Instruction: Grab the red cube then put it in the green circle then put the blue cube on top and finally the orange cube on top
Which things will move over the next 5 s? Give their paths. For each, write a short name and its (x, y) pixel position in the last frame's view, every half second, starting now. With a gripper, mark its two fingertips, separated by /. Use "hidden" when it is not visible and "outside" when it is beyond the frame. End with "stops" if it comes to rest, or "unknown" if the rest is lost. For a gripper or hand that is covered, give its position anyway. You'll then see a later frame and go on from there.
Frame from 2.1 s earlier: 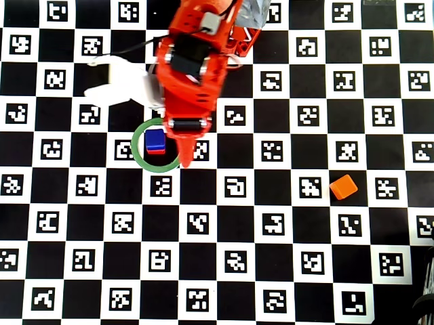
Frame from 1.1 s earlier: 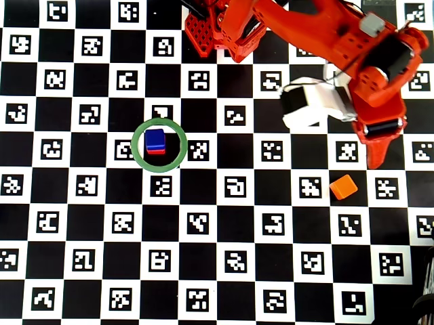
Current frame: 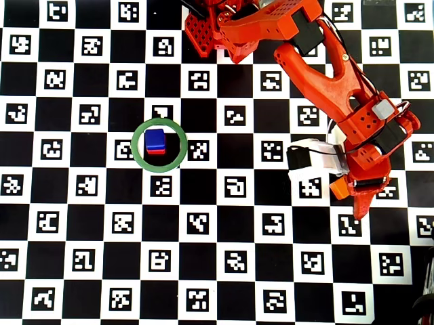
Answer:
red robot gripper: (359, 218)/(343, 175) (359, 220)/(341, 177) (360, 223)/(340, 179) (364, 222)/(338, 179) (369, 220)/(337, 179) (370, 219)/(337, 179) (359, 206)/(337, 179) (347, 194)/(337, 179) (343, 190)/(334, 176) (243, 183)/(240, 167) (155, 169)/(158, 152)

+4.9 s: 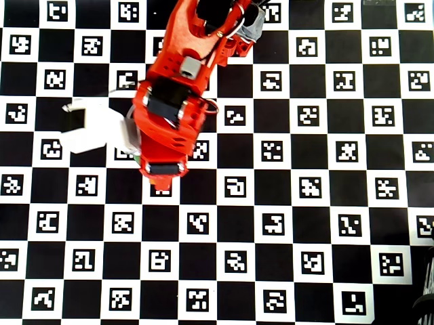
red robot gripper: (163, 177)/(165, 160) (155, 151)/(157, 134) (165, 141)/(165, 124) (160, 141)/(160, 124) (150, 143)/(151, 126) (150, 144)/(151, 127) (150, 145)/(151, 127) (151, 145)/(152, 128) (151, 146)/(152, 128) stops

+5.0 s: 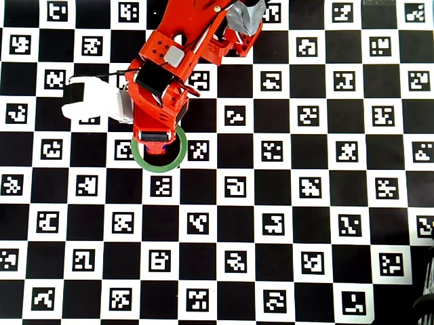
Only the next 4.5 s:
red robot gripper: (155, 146)/(155, 129) (155, 156)/(155, 129) (155, 173)/(154, 128) (179, 162)/(179, 128) (203, 151)/(203, 128) (227, 141)/(228, 129) (242, 146)/(237, 143) (236, 137)/(230, 135) (232, 130)/(226, 128) (231, 123)/(224, 122)

